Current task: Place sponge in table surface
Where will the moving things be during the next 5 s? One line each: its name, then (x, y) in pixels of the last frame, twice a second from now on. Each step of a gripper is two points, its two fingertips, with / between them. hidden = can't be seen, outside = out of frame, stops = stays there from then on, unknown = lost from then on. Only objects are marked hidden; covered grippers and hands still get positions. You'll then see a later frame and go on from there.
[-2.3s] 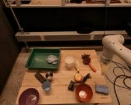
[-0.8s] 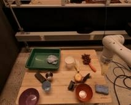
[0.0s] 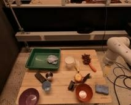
blue sponge: (102, 89) (102, 89) (102, 89) (102, 89) (102, 89) (102, 89) (102, 89) (101, 89) (101, 87) (101, 83) (102, 73)
robot's right gripper: (104, 75)/(101, 63) (114, 84)/(111, 70) (120, 91)/(114, 75) (118, 95)/(114, 79) (115, 99)/(112, 82) (111, 96)/(108, 80) (109, 96)/(106, 81) (106, 94)/(104, 81) (105, 90)/(104, 85) (105, 82)/(105, 81) (106, 72)/(106, 71)

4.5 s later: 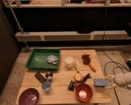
blue sponge: (101, 83) (102, 73) (101, 68) (103, 67) (108, 72) (108, 76) (106, 79) (104, 80) (102, 81) (101, 82) (99, 80)
robot's right gripper: (105, 82)/(105, 81) (106, 72)/(106, 71) (106, 62)/(106, 61) (107, 65)/(107, 64) (113, 71)/(113, 70) (112, 76)/(112, 75) (110, 79)/(110, 78) (107, 78)/(107, 77) (106, 80)/(105, 79) (104, 82)/(104, 78) (105, 86)/(102, 74)

